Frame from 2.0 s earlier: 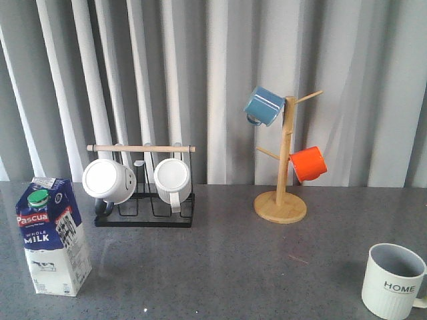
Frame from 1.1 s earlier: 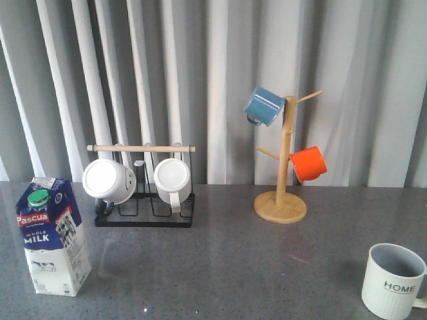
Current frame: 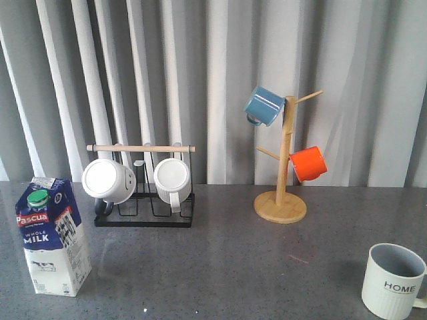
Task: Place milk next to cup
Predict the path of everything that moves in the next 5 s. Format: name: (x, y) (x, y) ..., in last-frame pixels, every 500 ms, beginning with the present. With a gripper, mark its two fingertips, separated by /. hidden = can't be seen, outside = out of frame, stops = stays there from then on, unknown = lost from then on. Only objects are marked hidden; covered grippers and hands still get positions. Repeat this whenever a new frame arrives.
white HOME mug: (397, 281) (397, 281) (397, 281) (397, 281) (397, 281) (397, 281) (397, 281) (397, 281) (358, 273) (292, 257) (250, 275)
robot's left gripper: outside outside outside/(2, 222) stops
robot's right gripper: outside outside outside outside outside outside outside outside outside (328, 253)/(330, 253) (279, 264)/(285, 263)

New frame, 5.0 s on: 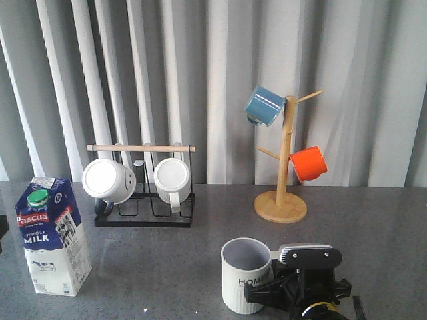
blue and white milk carton: (54, 237) (54, 237) (54, 237) (54, 237) (54, 237) (54, 237) (54, 236) (55, 235) (63, 238) (134, 244) (180, 252)
robot's left gripper: outside outside outside outside outside outside/(46, 160) (30, 189)/(72, 186) (38, 200)/(57, 198) (53, 199)/(72, 198) (119, 206)/(141, 205) (173, 215)/(193, 215)
robot's right gripper: (279, 264)/(285, 263) (297, 283)/(317, 280) (400, 174)/(418, 169) outside stops

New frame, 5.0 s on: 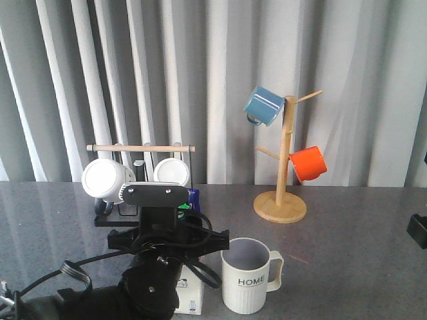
robot's left gripper: (173, 215)/(193, 215) (178, 215)/(198, 214) (178, 216)/(198, 215) (173, 215)/(216, 217) (139, 105)/(142, 104) (156, 74)/(156, 74) (98, 240)/(98, 240) outside outside stops

